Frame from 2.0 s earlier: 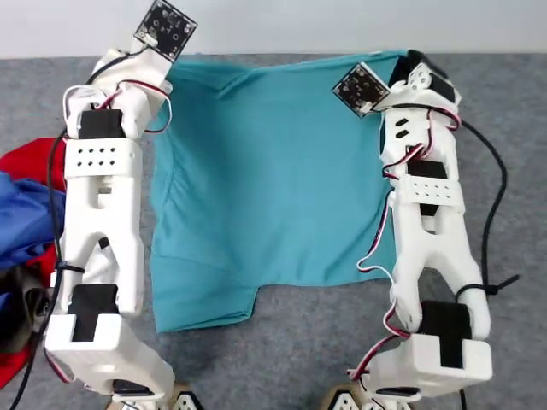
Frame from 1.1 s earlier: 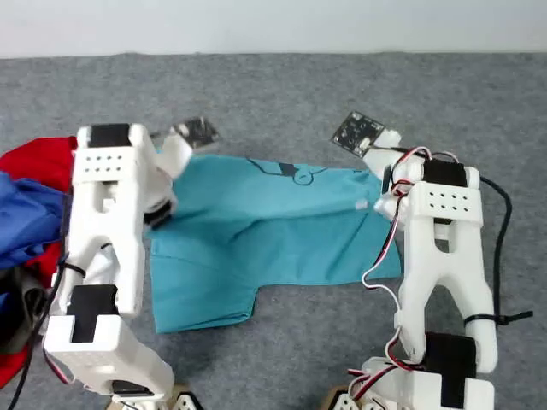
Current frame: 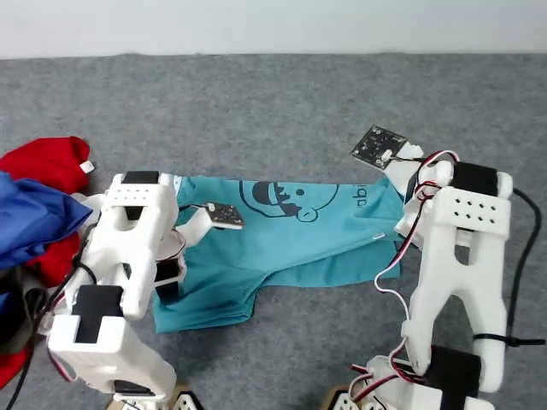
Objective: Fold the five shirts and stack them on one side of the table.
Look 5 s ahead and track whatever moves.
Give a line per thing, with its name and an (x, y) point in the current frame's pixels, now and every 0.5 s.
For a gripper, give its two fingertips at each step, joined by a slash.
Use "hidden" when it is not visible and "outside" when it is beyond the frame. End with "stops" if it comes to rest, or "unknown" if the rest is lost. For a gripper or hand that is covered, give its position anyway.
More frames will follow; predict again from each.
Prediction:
left gripper: (162, 302)/(169, 302) (157, 320)/(163, 319) (159, 320)/(166, 319) (185, 281)/(178, 280) (203, 263)/(168, 266) (194, 235)/(164, 234) (193, 211)/(169, 209) (199, 191)/(179, 191) (201, 172)/(185, 174) (188, 160)/(171, 161) (174, 149)/(158, 147)
right gripper: (416, 232)/(423, 230) (415, 249)/(423, 246) (409, 239)/(436, 233) (404, 232)/(433, 225) (402, 228)/(432, 220) (389, 217)/(417, 210) (386, 207)/(412, 201) (389, 197)/(414, 192) (396, 191)/(419, 187) (414, 196)/(436, 194) (432, 201)/(453, 202)

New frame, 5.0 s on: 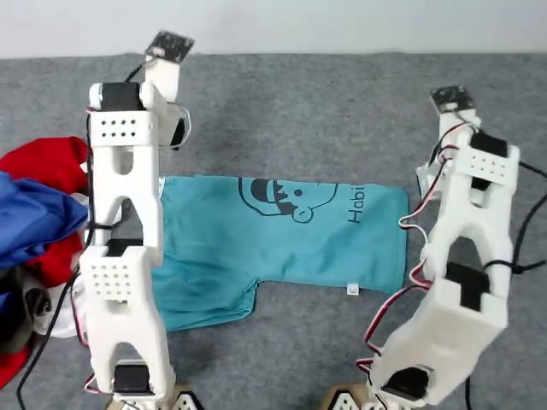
left gripper: (174, 149)/(158, 147) (122, 137)/(109, 137) (64, 170)/(52, 173) (16, 206)/(12, 214) (0, 221)/(0, 231) stops
right gripper: (432, 201)/(453, 202) (379, 199)/(401, 195) (339, 226)/(361, 219) (264, 266)/(280, 253) (218, 302)/(231, 283) (205, 317)/(218, 296) (192, 322)/(203, 303) (178, 327)/(188, 310) (178, 330)/(186, 317) (181, 331)/(186, 323) (185, 324)/(189, 317)

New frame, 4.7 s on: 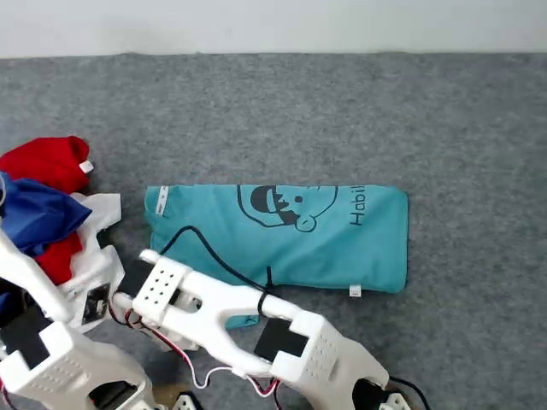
teal printed T-shirt: (270, 246) (271, 246) (271, 246) (273, 242) (275, 237) (275, 237) (275, 237) (275, 237) (276, 236) stops
right gripper: (182, 332)/(186, 325) (187, 318)/(191, 311) (192, 303)/(197, 297) (207, 265)/(212, 259) (223, 226)/(228, 221) (208, 232)/(225, 215) (187, 264)/(205, 243) (185, 283)/(202, 262) (197, 264)/(203, 258) (210, 227)/(216, 221) (227, 212)/(234, 202)

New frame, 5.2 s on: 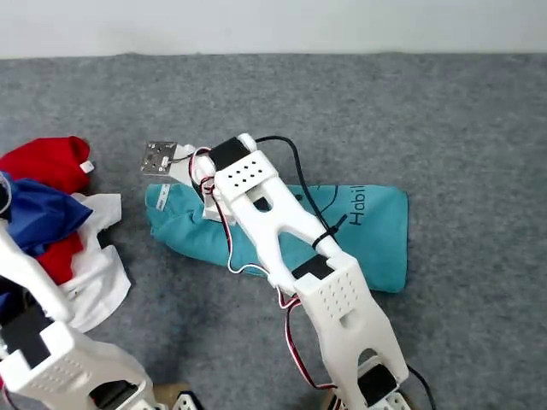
right gripper: (232, 215)/(240, 201) (203, 217)/(215, 198) (170, 245)/(179, 231) (190, 220)/(198, 209) (211, 195)/(217, 187) (216, 200)/(224, 190) (212, 225)/(222, 210) (220, 217)/(227, 208) (216, 199)/(222, 191) (229, 184)/(236, 173) (213, 197)/(221, 183)

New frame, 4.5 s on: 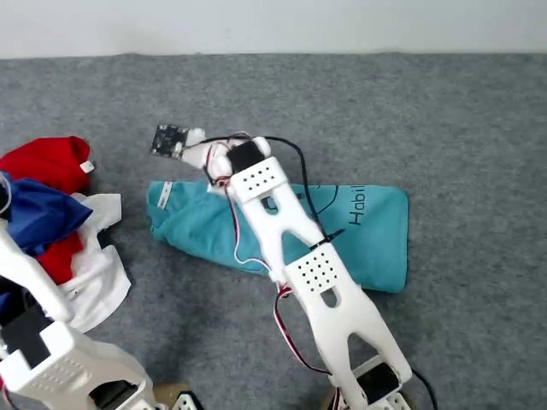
teal printed T-shirt: (279, 231) (279, 231) (279, 231) (279, 231) (279, 231) (279, 231) (279, 231) (279, 231) (279, 231) (281, 232) (344, 241)
left gripper: (5, 224)/(0, 233) (5, 224)/(0, 233) (5, 224)/(0, 233) outside outside outside outside outside outside (6, 249)/(0, 257) (6, 249)/(0, 257)
right gripper: (229, 184)/(236, 173) (213, 197)/(221, 183) (196, 211)/(205, 193) (205, 202)/(216, 184) (256, 189)/(272, 177) (331, 194)/(353, 190) (363, 206)/(389, 205) (366, 222)/(400, 223) (367, 242)/(403, 244) (373, 244)/(389, 245) (449, 241)/(458, 243)

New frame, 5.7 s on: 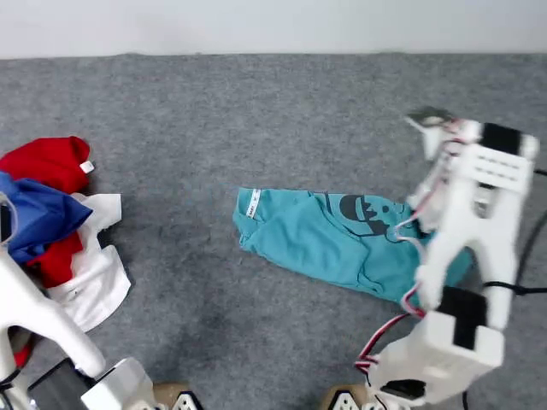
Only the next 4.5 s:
teal printed T-shirt: (357, 243) (315, 237) (310, 236) (304, 231) (305, 230) (304, 230) (301, 228) stops
right gripper: (421, 231)/(427, 233) (319, 220)/(326, 217) (295, 216)/(302, 212) (266, 205)/(279, 197) (261, 202)/(284, 190) (279, 225)/(300, 214) (231, 237)/(247, 223) (273, 227)/(290, 218) (247, 243)/(261, 232) (274, 227)/(289, 219)

